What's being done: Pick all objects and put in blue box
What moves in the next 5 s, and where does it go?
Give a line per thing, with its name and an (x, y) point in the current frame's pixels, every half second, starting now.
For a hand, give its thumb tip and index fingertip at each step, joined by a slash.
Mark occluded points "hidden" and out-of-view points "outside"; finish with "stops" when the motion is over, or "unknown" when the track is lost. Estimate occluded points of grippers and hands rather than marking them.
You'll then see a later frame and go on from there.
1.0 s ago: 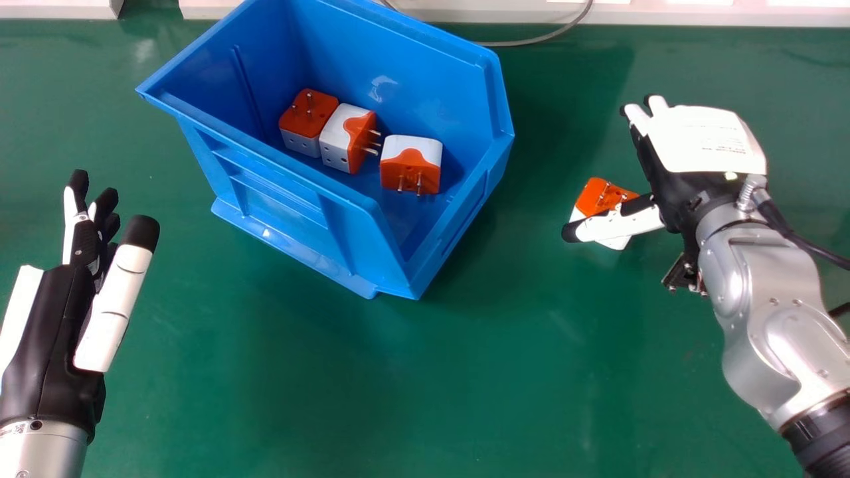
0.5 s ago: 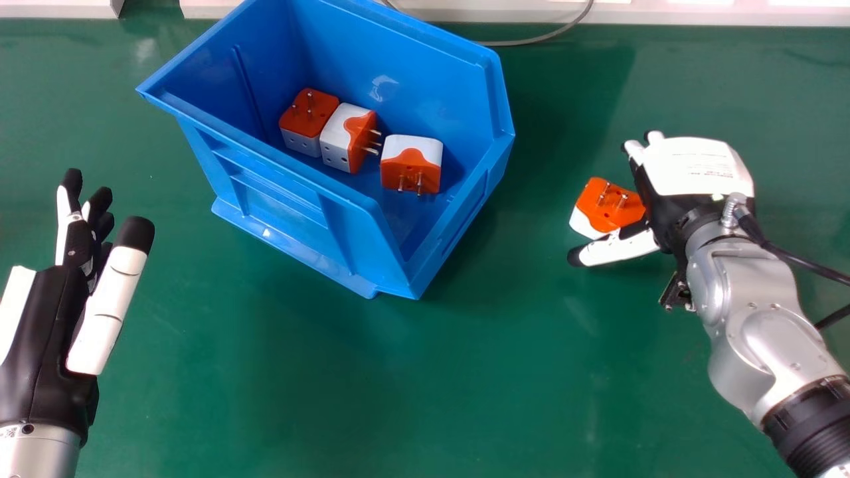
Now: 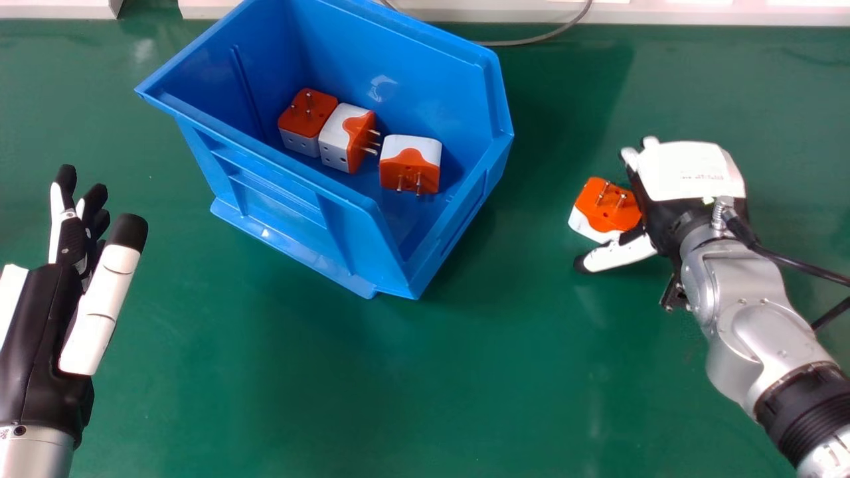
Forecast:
orange and white plug adapter: (606, 214) (605, 216) (604, 218) (604, 218) (604, 186) (558, 161) (444, 107) (392, 100) (388, 134) (333, 158) (309, 158)
left robot hand: (133, 220)/(66, 170) (129, 222)/(63, 172) (126, 222)/(61, 171) (129, 220)/(62, 170) (135, 210)/(68, 162) (151, 206)/(81, 159) (158, 207)/(90, 162) (163, 210)/(94, 167) (163, 212)/(94, 169) (168, 206)/(97, 161) (184, 197)/(110, 155)
right robot hand: (579, 264)/(623, 155) (598, 257)/(616, 176) (610, 252)/(612, 189) (608, 251)/(612, 187) (600, 224)/(604, 154) (556, 204)/(560, 125) (442, 149)/(440, 65) (386, 138)/(380, 56) (382, 170)/(378, 99) (333, 145)/(363, 66) (385, 137)/(438, 49)

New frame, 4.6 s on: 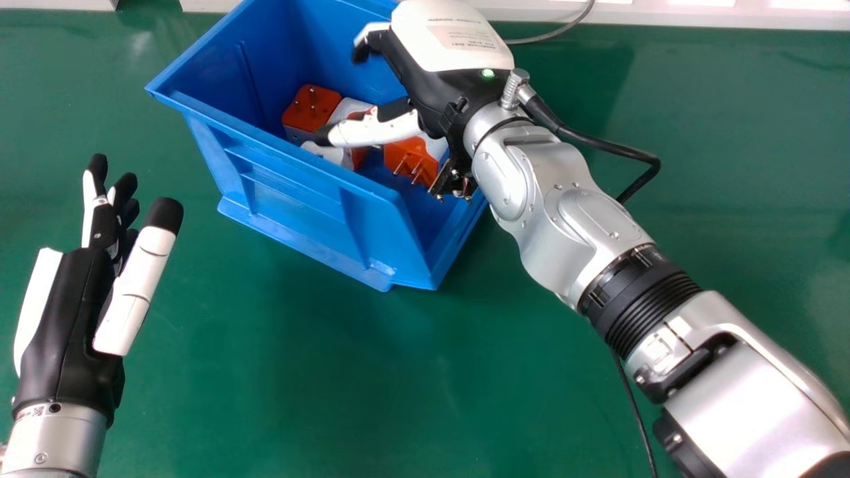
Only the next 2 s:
orange and white plug adapter: (319, 162) (306, 157) (293, 152) (292, 152) (300, 155)
left robot hand: (169, 204)/(98, 159) (187, 195)/(113, 154) (206, 186)/(127, 150) (201, 197)/(117, 155) (206, 231)/(26, 84)
right robot hand: (320, 137)/(359, 56) (401, 137)/(458, 47) (482, 137)/(558, 38) (566, 163)/(638, 93) (623, 174)/(684, 116)

